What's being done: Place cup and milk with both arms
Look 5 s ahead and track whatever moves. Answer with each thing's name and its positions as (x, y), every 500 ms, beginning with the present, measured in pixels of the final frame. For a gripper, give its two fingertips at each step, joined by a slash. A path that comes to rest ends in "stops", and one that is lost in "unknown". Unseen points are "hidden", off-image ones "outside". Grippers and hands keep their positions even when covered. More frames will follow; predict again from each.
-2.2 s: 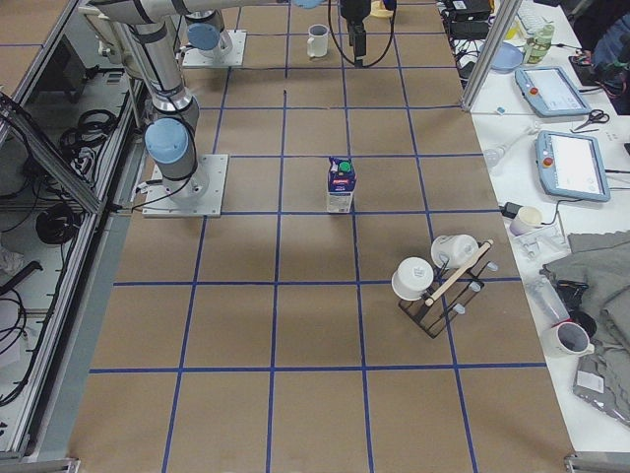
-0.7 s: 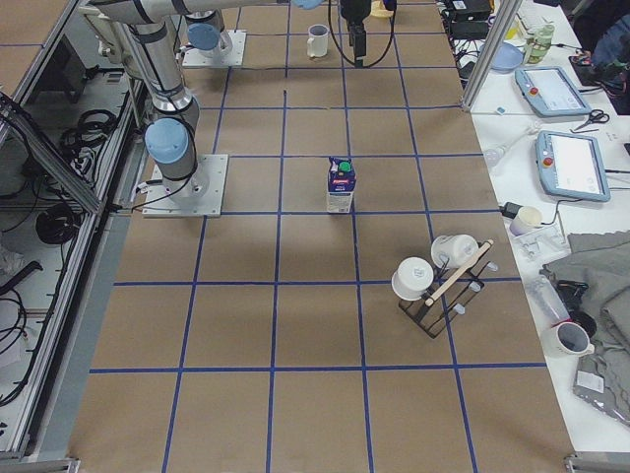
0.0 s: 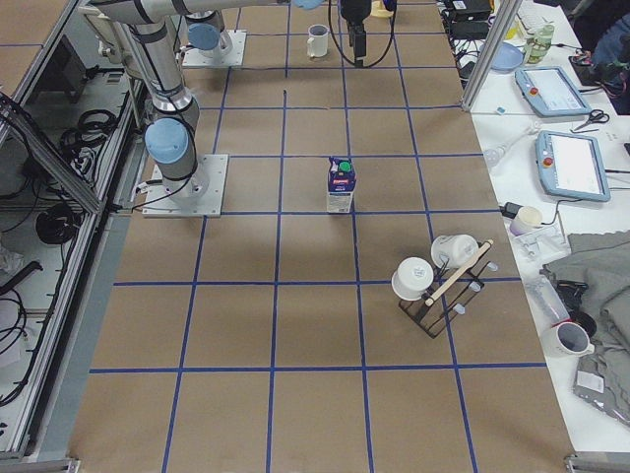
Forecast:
white cup: (317, 41) (317, 41) (317, 41) (317, 41) (317, 41) (317, 41) (320, 41) (329, 46) (333, 61) (337, 76) (336, 85)
left gripper: outside outside outside outside outside (316, 31)/(316, 26) (320, 30)/(320, 26) (328, 35)/(328, 31) (331, 50)/(331, 46) (334, 65)/(334, 61) (337, 65)/(337, 61)

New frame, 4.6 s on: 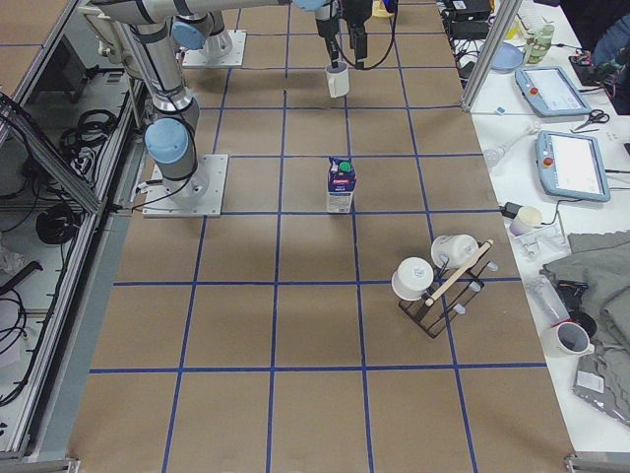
white cup: (338, 80) (336, 87) (334, 93) (333, 100) stops
blue and white milk carton: (341, 185) (341, 185) (341, 185) (341, 185) (341, 185) (341, 185) (341, 185) (341, 185) (343, 183) (345, 180) (348, 169)
left gripper: (335, 68)/(335, 64) (337, 65)/(337, 60) (340, 61)/(339, 55) (343, 58)/(342, 51) outside outside outside outside outside outside outside
right gripper: (359, 69)/(358, 58) (359, 70)/(358, 59) (359, 70)/(358, 60) (358, 71)/(357, 60) (358, 72)/(357, 61) (357, 103)/(356, 92) (356, 136)/(354, 123) (354, 166)/(352, 153) (352, 166)/(351, 155) (350, 166)/(349, 157) (350, 156)/(349, 148)

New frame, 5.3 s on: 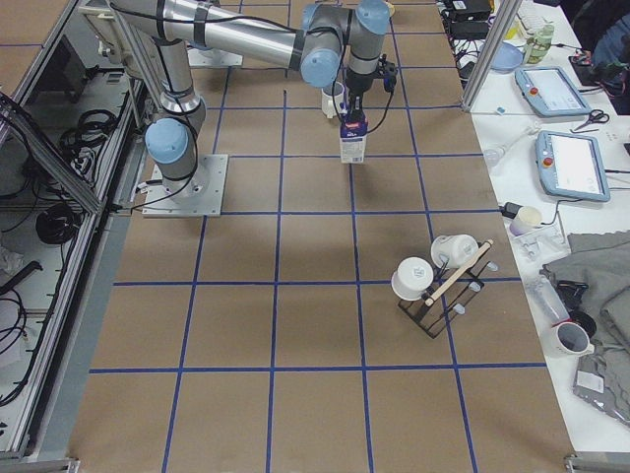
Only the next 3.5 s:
blue and white milk carton: (352, 136) (344, 121) (336, 107) stops
right gripper: (353, 120)/(352, 112) (345, 106)/(345, 98) (337, 91)/(337, 84) (338, 90)/(338, 79) (347, 75)/(347, 64) (354, 67)/(353, 56) (354, 70)/(353, 60) (354, 73)/(353, 62)

